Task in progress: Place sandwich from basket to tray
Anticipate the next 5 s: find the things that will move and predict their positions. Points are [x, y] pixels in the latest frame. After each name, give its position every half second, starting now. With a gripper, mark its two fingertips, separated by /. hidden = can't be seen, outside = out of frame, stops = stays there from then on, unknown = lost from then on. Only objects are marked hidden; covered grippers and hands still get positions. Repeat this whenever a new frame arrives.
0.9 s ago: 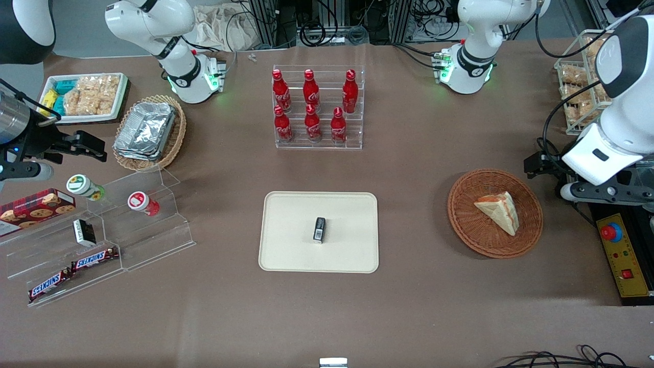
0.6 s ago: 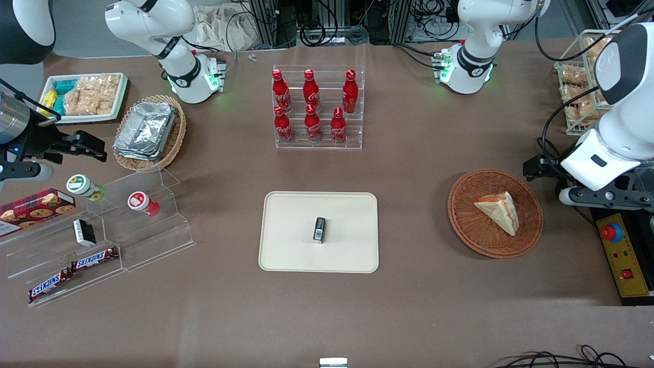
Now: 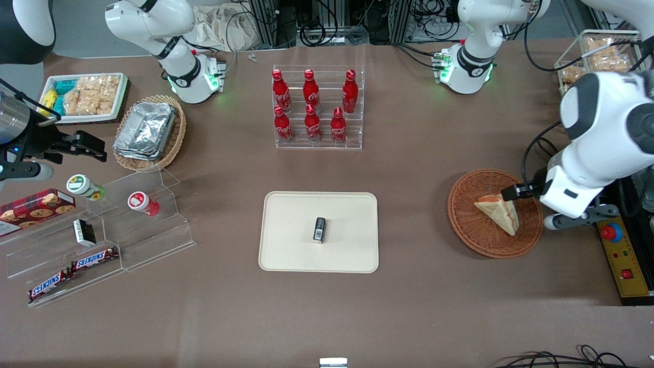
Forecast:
gripper: [507, 205]/[541, 196] [487, 215]/[511, 200] [494, 215]/[516, 197] [500, 219]/[518, 200] [494, 220]/[503, 207] [505, 220]/[511, 213] [505, 212]/[511, 207] [425, 202]/[433, 200] [360, 229]/[367, 229] [353, 231]/[362, 231] [356, 241]/[385, 238]

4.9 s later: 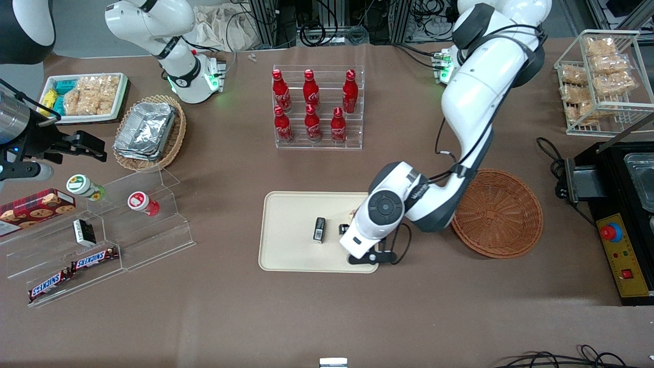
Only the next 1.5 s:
gripper: [349, 238]/[374, 236] [416, 234]/[450, 228] [469, 198]/[506, 198] [516, 182]/[556, 190]

